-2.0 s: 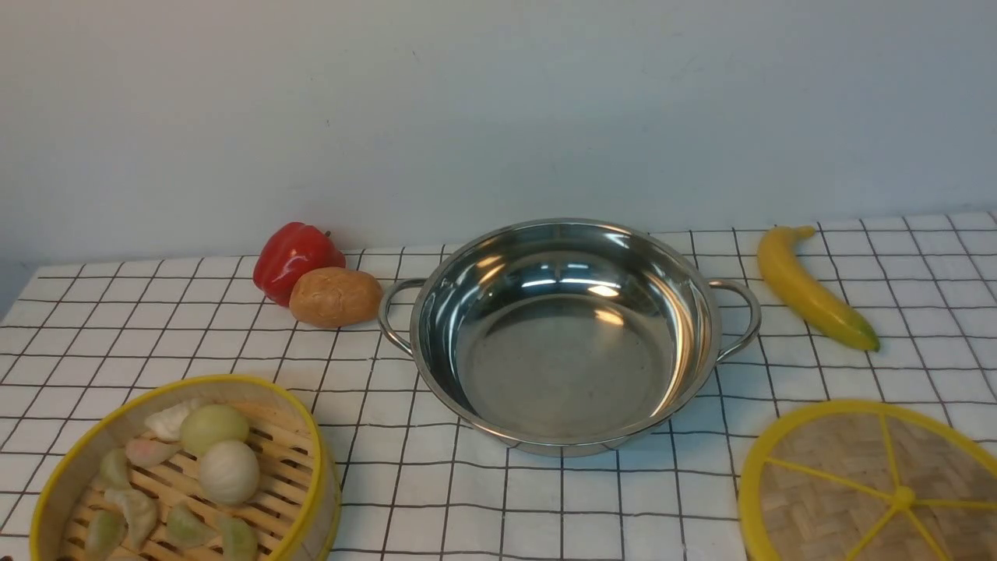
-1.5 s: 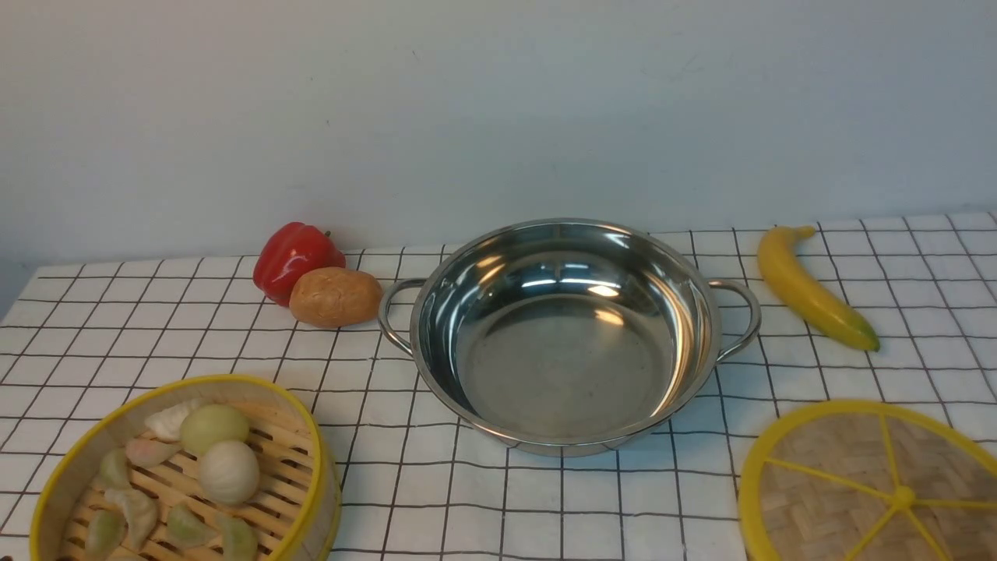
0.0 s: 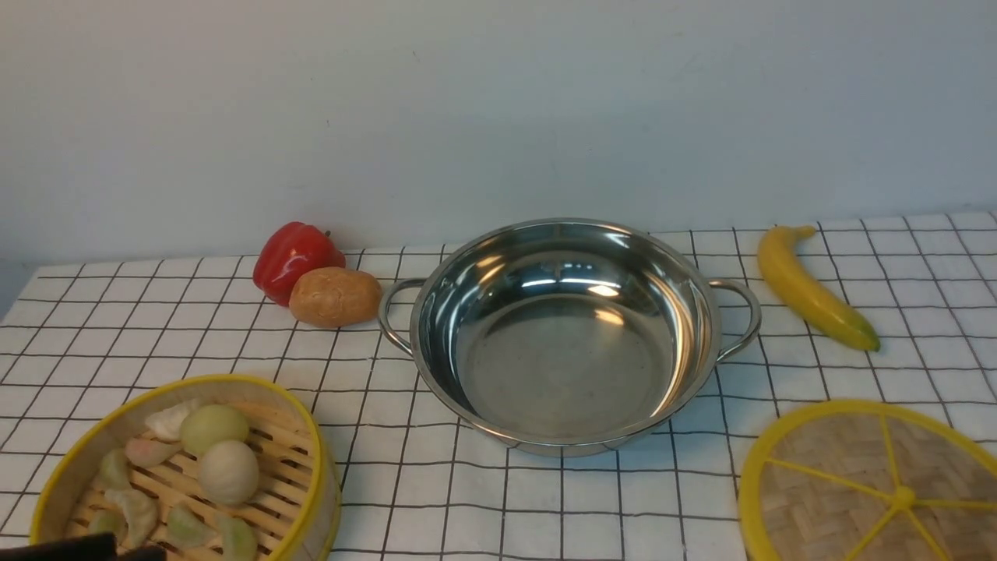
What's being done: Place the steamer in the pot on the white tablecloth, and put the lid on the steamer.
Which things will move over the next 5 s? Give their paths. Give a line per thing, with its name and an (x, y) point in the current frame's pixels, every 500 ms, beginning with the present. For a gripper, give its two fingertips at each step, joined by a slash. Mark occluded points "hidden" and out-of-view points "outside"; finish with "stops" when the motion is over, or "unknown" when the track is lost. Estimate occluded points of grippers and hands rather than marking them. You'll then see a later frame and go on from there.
yellow-rimmed bamboo steamer with food: (185, 488) (185, 488) (185, 488) (185, 488) (185, 488) (184, 488) (180, 483) (177, 438) (241, 330) (384, 295) (508, 278)
robot's left gripper: (106, 549)/outside (203, 542)/(235, 545) (268, 490)/(296, 490) (298, 474)/(327, 473) (294, 479)/(323, 478) (305, 503)/(334, 502) (318, 512)/(322, 512) (296, 441)/(299, 442) (315, 363)/(318, 365) (483, 338)/(485, 341) (554, 356)/(555, 359)

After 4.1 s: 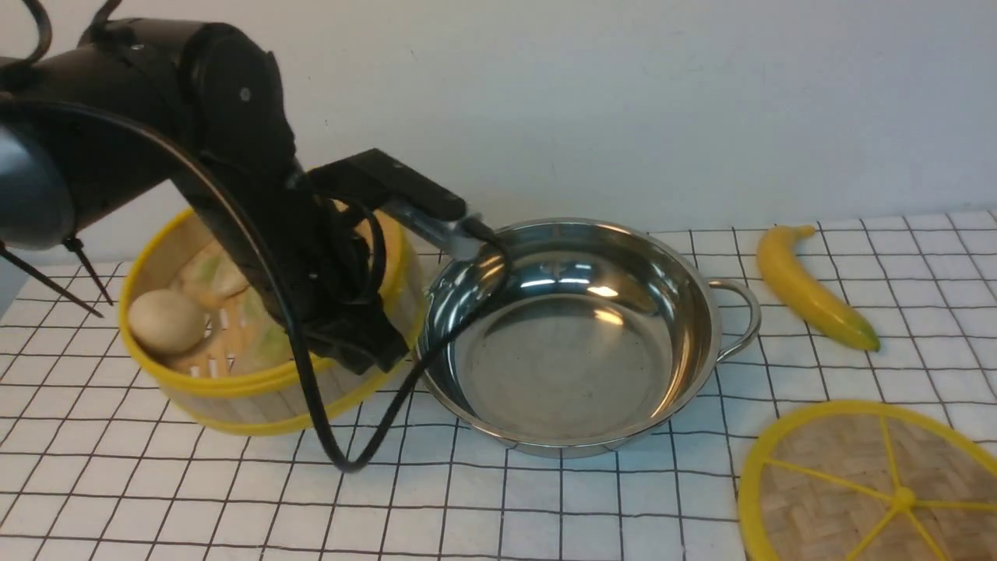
yellow-rimmed bamboo steamer with food: (271, 307) (412, 291) (518, 273) (557, 267) (564, 296) (556, 321) (559, 328) (562, 334) stops
robot's left gripper: (353, 356)/(356, 359) (502, 346)/(504, 350) (566, 342)/(567, 345) (571, 361)/(571, 365) (560, 390)/(560, 393) (557, 414)/(557, 418) (568, 422)/(568, 425) (569, 422)/(569, 429) (571, 389)/(573, 435) (561, 343)/(562, 397) (530, 204)/(564, 255)

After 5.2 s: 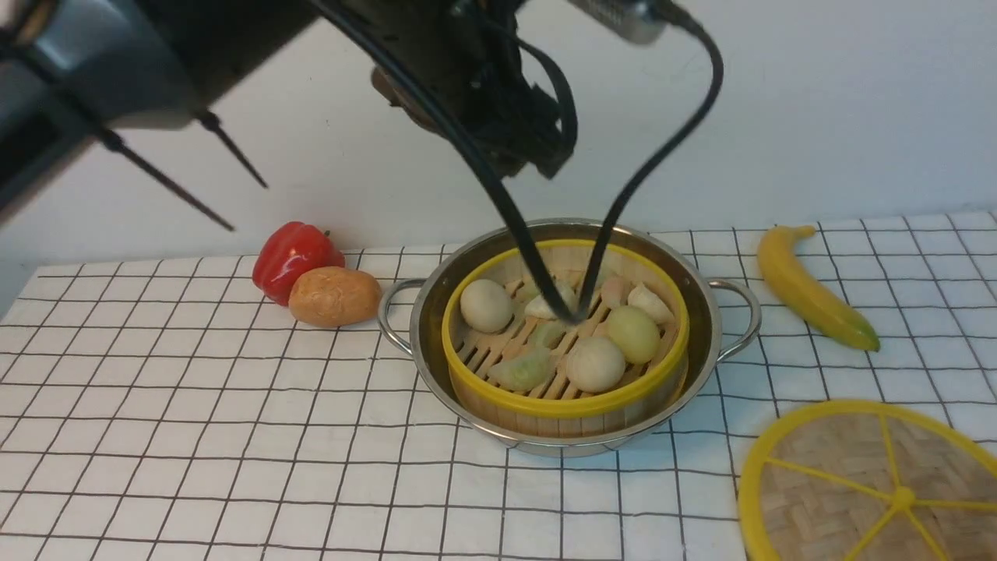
robot's left gripper: (464, 120)/(518, 164) (402, 58)/(469, 96) outside/(31, 100) outside/(3, 523) outside outside outside stops
robot's right gripper: outside outside outside outside outside outside outside outside outside outside (898, 437)/(929, 421)

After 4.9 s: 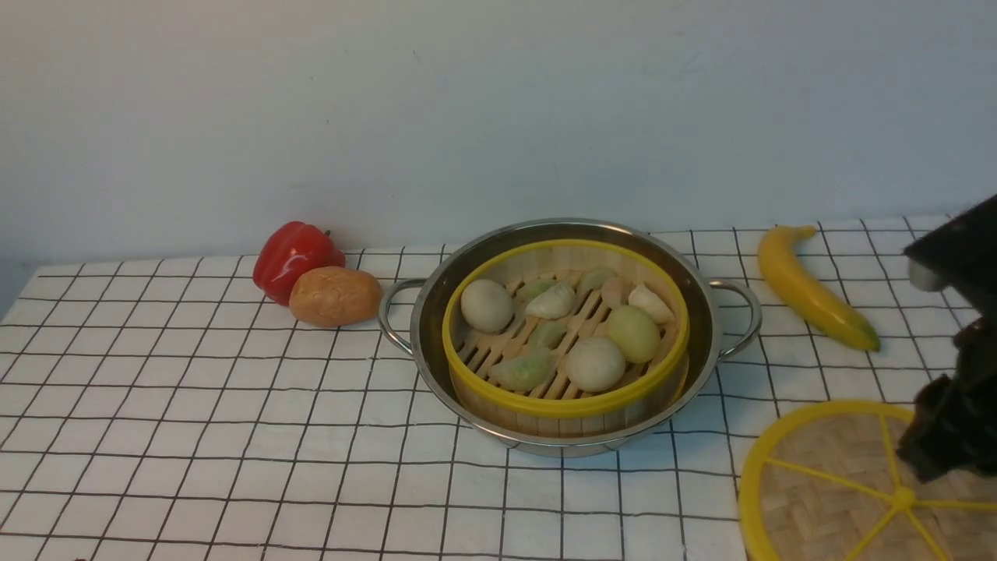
yellow-rimmed woven lid: (899, 503) (899, 503) (899, 503) (900, 502) (904, 497) (787, 339) (622, 246) (590, 238) (579, 270) (574, 282) (572, 291)
robot's right gripper: (933, 449)/(964, 430) (882, 478)/(912, 465) (899, 474)/(930, 464) (891, 494)/(922, 484) (902, 508)/(922, 502) (870, 308)/(889, 299) (641, 220)/(652, 206) (605, 220)/(614, 207) (604, 239)/(613, 226) (590, 258)/(599, 244) (588, 274)/(596, 259)

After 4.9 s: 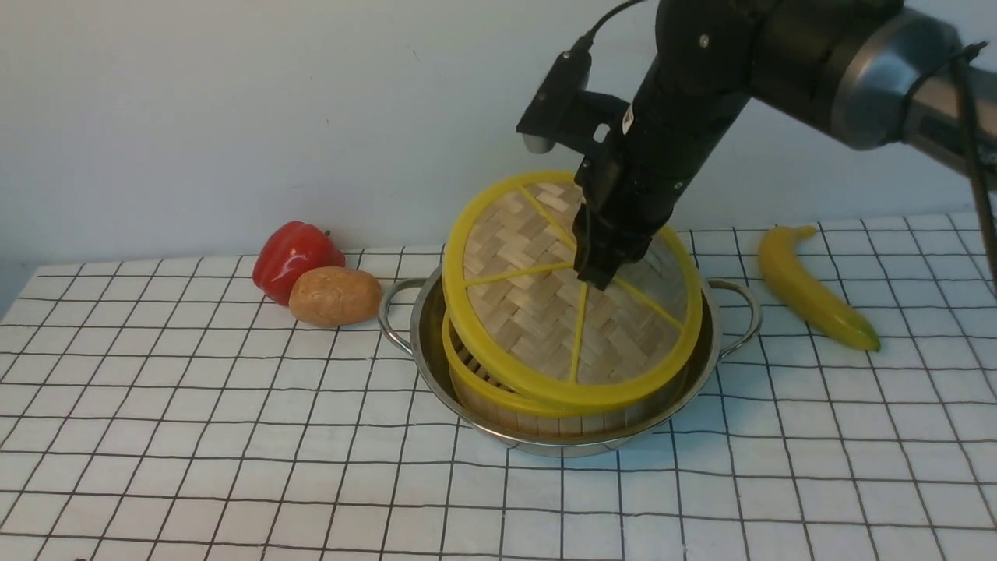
yellow-rimmed bamboo steamer with food: (564, 338) (564, 338) (564, 338) (564, 338) (564, 338) (564, 338) (564, 338) (562, 335) (559, 328) (557, 318) (563, 309)
yellow-rimmed woven lid: (572, 290) (572, 295) (571, 296) (571, 296) (570, 296) (566, 294) (564, 309) (561, 311) (557, 307) (556, 301) (564, 291)
two-handled steel pot: (567, 335) (567, 335) (567, 335) (567, 335) (567, 335) (567, 335) (567, 335) (565, 331) (562, 324) (561, 315) (567, 308)
robot's right gripper: (589, 267)/(596, 252) (585, 272)/(591, 257) (584, 256)/(588, 240) (583, 255)/(588, 240) (582, 269)/(586, 253) (577, 265)/(580, 249) (564, 279)/(567, 263) (559, 272)/(561, 256) (558, 284)/(559, 268) (560, 266)/(562, 250) (561, 263)/(563, 248)

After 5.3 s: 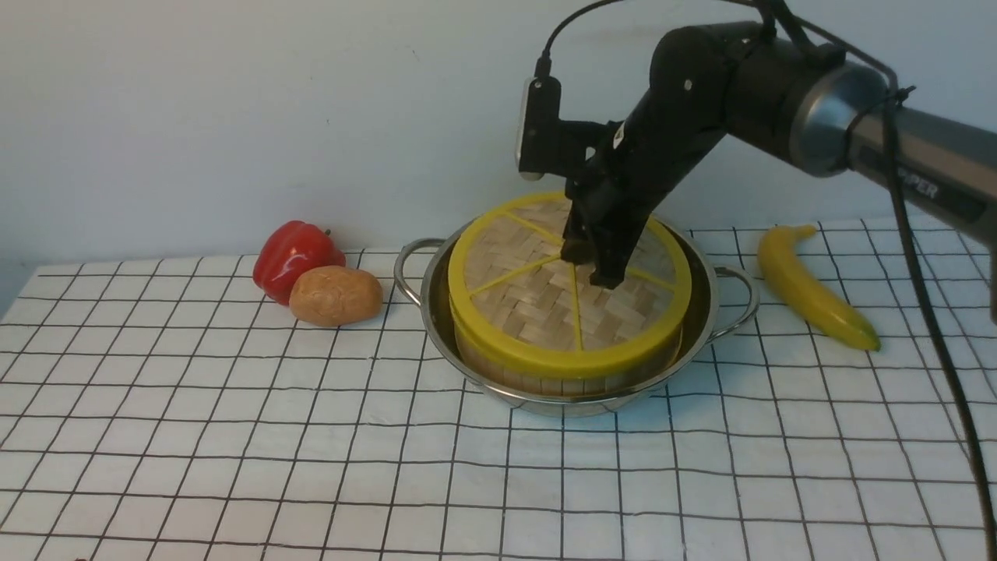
robot's right gripper: (575, 256)/(577, 241) (579, 249)/(581, 234) (577, 244)/(578, 229) (575, 239)/(577, 224) (573, 241)/(575, 225) (570, 244)/(571, 228) (568, 248)/(569, 232) (577, 236)/(580, 192) outside outside (785, 8)/(788, 6)

